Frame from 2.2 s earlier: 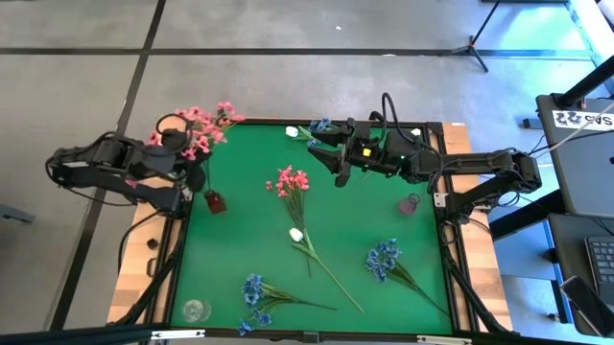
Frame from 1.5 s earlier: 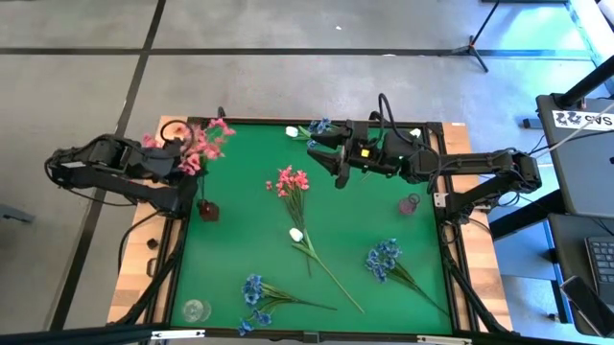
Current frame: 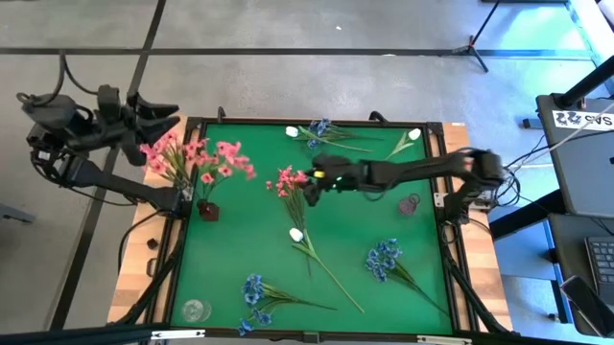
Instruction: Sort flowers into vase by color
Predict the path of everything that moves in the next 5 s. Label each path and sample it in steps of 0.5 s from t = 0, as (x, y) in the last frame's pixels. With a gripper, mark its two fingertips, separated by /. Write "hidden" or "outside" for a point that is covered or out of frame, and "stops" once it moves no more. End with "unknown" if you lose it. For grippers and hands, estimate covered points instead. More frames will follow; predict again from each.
pink flower bunch: (294, 203) (294, 201) (285, 195) (271, 185) (268, 146) (271, 122) (270, 126) (251, 118) (219, 107) (154, 129) (159, 155)
white tulip: (321, 264) (321, 261) (324, 251) (329, 237) stops
robot's left gripper: (180, 107)/(181, 118) (183, 112)/(183, 123) (184, 106)/(184, 117) (191, 102)/(192, 114) (183, 101)/(183, 114) (229, 131)/(227, 146) (273, 149)/(272, 168) (277, 146)/(278, 159) (257, 139)/(257, 140) (172, 170)/(172, 171) (194, 194)/(194, 195)
robot's right gripper: (296, 184)/(304, 175) (284, 206)/(295, 198) (291, 206)/(299, 195) (276, 193)/(277, 192) (281, 137)/(282, 136) (284, 152)/(283, 150) (271, 146)/(271, 145) (267, 148)/(267, 146) (271, 151)/(271, 143) (278, 158)/(278, 137) (275, 162)/(278, 144)

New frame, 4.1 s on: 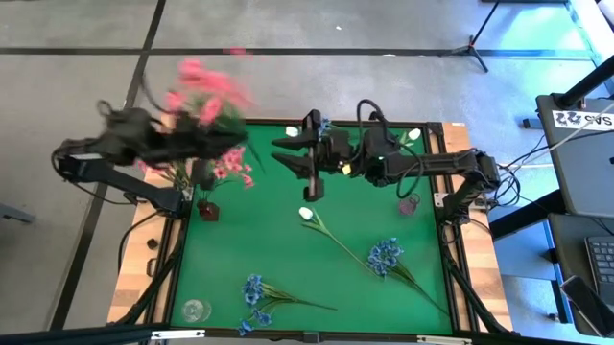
pink flower bunch: (217, 172) (217, 172) (217, 172) (217, 172) (217, 172) (217, 172) (216, 182) (216, 186) (218, 182) stops
pink flower bunch: (215, 105) (145, 132) (162, 159) (167, 164) (171, 169) (174, 163) (179, 160) (183, 162) (188, 172) (192, 178) (192, 178)
robot's left gripper: (245, 136)/(245, 137) (172, 173)/(172, 174) (195, 194)/(195, 194) (187, 188)/(187, 189) (191, 191)/(191, 191) (192, 187)/(192, 187) (193, 185)/(193, 186) (194, 183)/(192, 189) (188, 183)/(183, 194) (155, 190)/(144, 198) (114, 139)/(99, 149)
robot's right gripper: (273, 154)/(272, 142) (277, 161)/(277, 140) (275, 163)/(279, 145) (277, 164)/(281, 146) (277, 161)/(282, 145) (276, 164)/(282, 148) (277, 166)/(282, 150) (277, 170)/(282, 153) (278, 171)/(282, 155) (278, 170)/(283, 153) (305, 216)/(310, 202)

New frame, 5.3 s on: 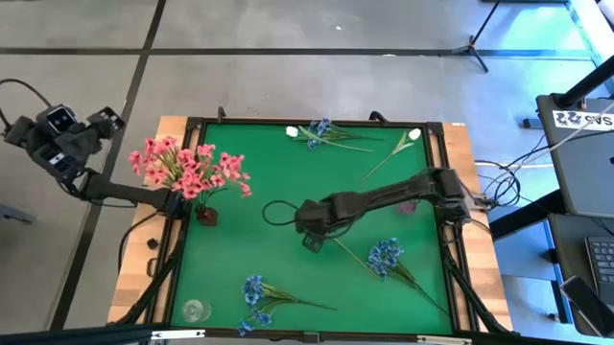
white tulip: (333, 238) (333, 236) (327, 198) (382, 142) (411, 147) (419, 157) (414, 169) (411, 176) stops
robot's left gripper: (109, 121)/(95, 131) (107, 114)/(93, 123) (106, 114)/(93, 123) (120, 128)/(111, 142) (152, 141)/(145, 155) (154, 141)/(148, 155) (154, 141)/(148, 155) (149, 138)/(142, 152) (149, 138)/(143, 153) (153, 141)/(146, 154) (154, 154)/(144, 167)
robot's right gripper: (314, 233)/(321, 221) (310, 215)/(314, 211) (311, 181)/(312, 181) (375, 120)/(375, 120) (406, 141)/(406, 141) (417, 150)/(417, 149) (411, 164)/(412, 162) (422, 172)/(428, 159) (418, 127)/(428, 129) (400, 113)/(411, 120) (396, 128)/(407, 134)

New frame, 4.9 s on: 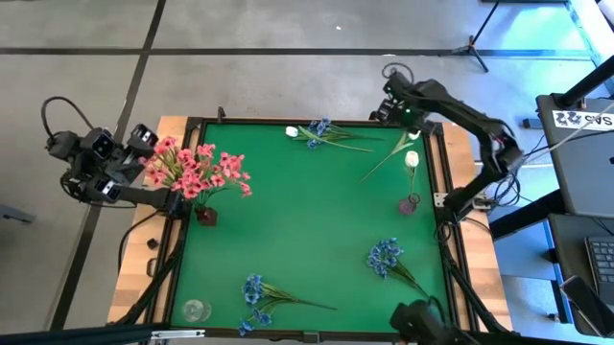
white tulip: (394, 151) (394, 151) (392, 152) (399, 146) (406, 94) (462, 90) (462, 158) (450, 156) (437, 158) (430, 169) (435, 182)
robot's left gripper: (153, 153)/(144, 166) (156, 151)/(145, 162) (158, 146)/(148, 157) (158, 146)/(148, 157) (159, 147)/(150, 159) (171, 152)/(163, 164) stops
robot's right gripper: (395, 124)/(405, 130) (399, 139)/(408, 145) (396, 150)/(402, 155) (402, 138)/(403, 139) (405, 89)/(405, 89) (448, 97)/(448, 97) (453, 165)/(453, 165) (445, 156)/(445, 156) (431, 156)/(431, 156) (425, 170)/(425, 169) (433, 183)/(435, 176)

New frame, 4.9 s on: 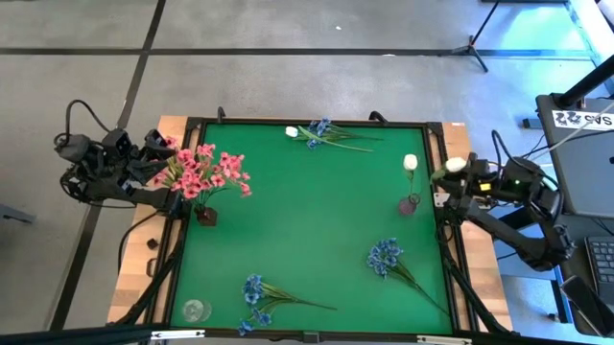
white tulip: (434, 180) (442, 187) (445, 188) (446, 189) (446, 189) (445, 193) stops
white tulip: (322, 140) (322, 140) (322, 140) (322, 140) (322, 140) (322, 140) (322, 140) (323, 138) (323, 136) (334, 100) (381, 82)
robot's left gripper: (175, 153)/(168, 164) (175, 151)/(168, 162) (186, 150)/(180, 162) (144, 128)/(133, 139) (140, 131)/(128, 142) (140, 130)/(129, 141) (142, 123)/(132, 133) (143, 122)/(133, 133) (142, 122)/(132, 132) (164, 125)/(158, 137) (170, 113)/(163, 128)
robot's right gripper: (432, 181)/(434, 175) (443, 184)/(447, 174) (455, 165)/(460, 152) (434, 117)/(439, 104) (357, 92)/(365, 82) (321, 124)/(330, 113) (320, 146)/(328, 136) (331, 150)/(336, 144) (332, 145)/(333, 144) (332, 118)/(332, 118) (376, 107)/(376, 106)

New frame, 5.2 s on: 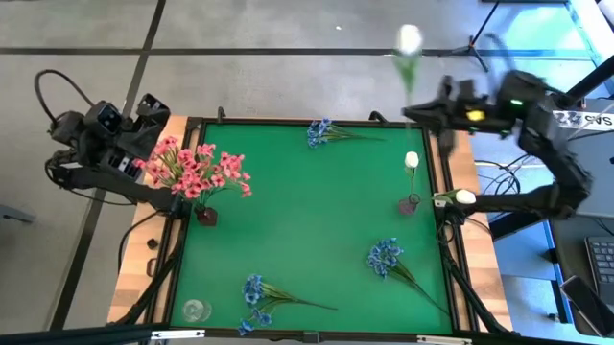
white tulip: (409, 81) (475, 115) (458, 150) (443, 159) (434, 149) (429, 141) (428, 140) (427, 140) (429, 137) (428, 139) (421, 146)
robot's left gripper: (169, 114)/(162, 129) (176, 116)/(170, 130) (187, 128)/(180, 143) (184, 139)/(175, 153) (186, 137)/(177, 152) stops
robot's right gripper: (405, 113)/(405, 113) (450, 143)/(450, 143) (435, 173)/(435, 173) (432, 173)/(432, 173) (424, 164)/(424, 164) (427, 156)/(427, 156) (420, 156)/(420, 156) (417, 163)/(417, 163) (413, 159)/(413, 159) (423, 158)/(423, 158) (415, 171)/(415, 171)

